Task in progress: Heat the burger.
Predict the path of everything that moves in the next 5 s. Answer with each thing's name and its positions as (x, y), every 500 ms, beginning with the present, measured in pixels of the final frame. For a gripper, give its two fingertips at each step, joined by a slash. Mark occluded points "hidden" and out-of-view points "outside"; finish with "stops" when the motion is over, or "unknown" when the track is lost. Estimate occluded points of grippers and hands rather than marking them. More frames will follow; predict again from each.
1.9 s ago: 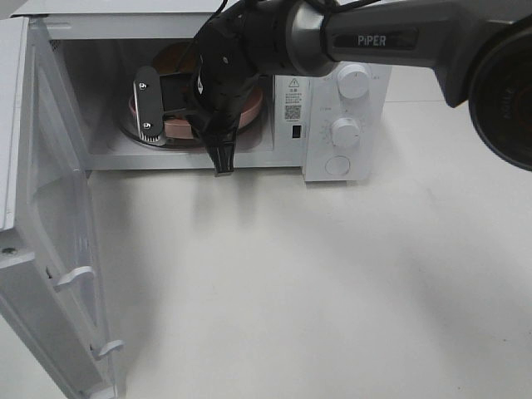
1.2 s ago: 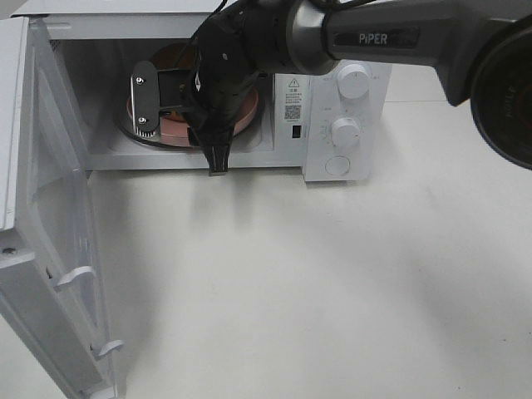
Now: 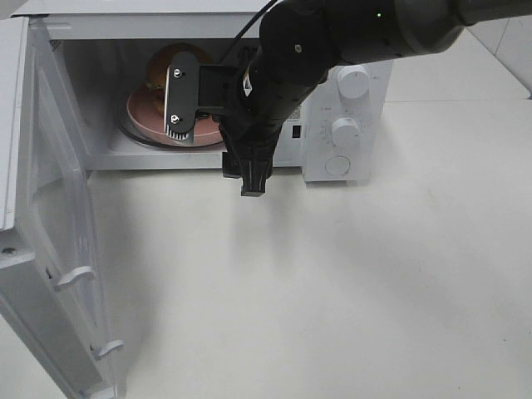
right gripper: (228, 125)/(230, 168) (251, 156)/(252, 182) (291, 185)/(291, 199) (372, 229)/(372, 242) (438, 260)/(441, 270) outside outside outside outside outside outside

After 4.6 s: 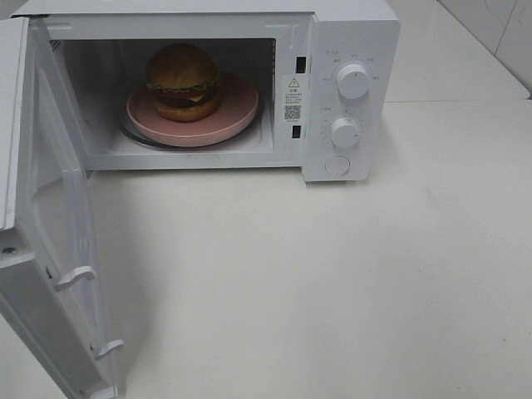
white microwave door: (48, 204) (48, 204) (48, 204) (48, 204) (48, 204) (48, 204) (48, 204) (50, 203) (74, 194) (146, 154) (172, 121)
left gripper: outside outside outside outside outside outside outside outside outside (82, 141)/(87, 148) (163, 111)/(169, 117)

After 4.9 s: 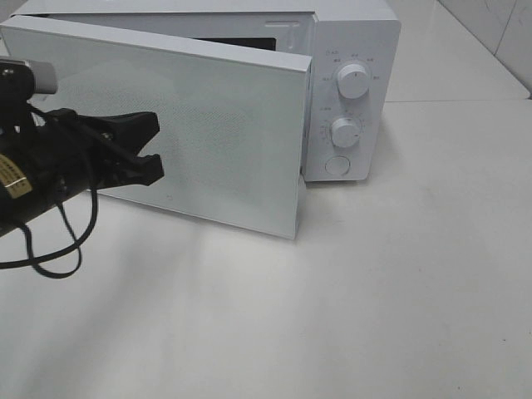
white microwave door: (172, 125) (170, 106) (170, 104) stops
left gripper: (152, 117)/(157, 124) (209, 86)/(214, 91) (246, 75)/(252, 79) (262, 73)/(268, 77) (272, 100)/(278, 105) (286, 167)/(293, 173) (235, 205)/(244, 212) (107, 185)/(115, 190) outside outside outside

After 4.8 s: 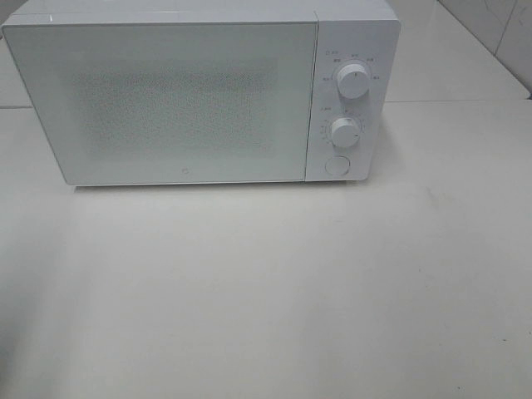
right gripper: outside outside outside outside outside outside outside outside outside (507, 80)/(514, 69) (496, 82)/(504, 74)

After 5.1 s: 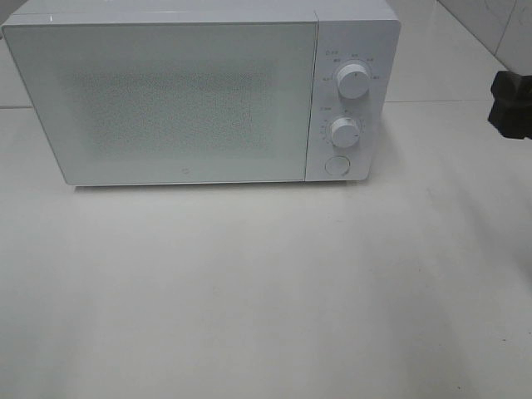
right gripper: (494, 83)/(501, 75) (407, 118)/(413, 112) (376, 128)/(383, 125) (338, 141)/(350, 140) (324, 129)/(362, 128) (315, 127)/(370, 126) (324, 132)/(363, 131) (329, 131)/(359, 131) (334, 123)/(356, 140) (342, 119)/(349, 145) (345, 117)/(344, 148)

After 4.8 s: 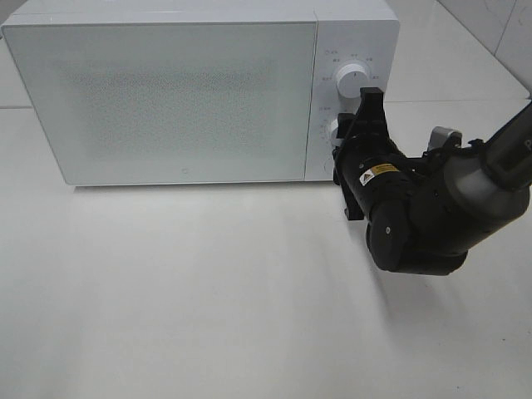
right gripper: (346, 118)/(344, 146) (344, 115)/(343, 149) (339, 117)/(342, 157) (326, 146)/(338, 180) (333, 186)/(348, 199) (394, 195)/(407, 205) (467, 200)/(477, 219) outside outside outside outside

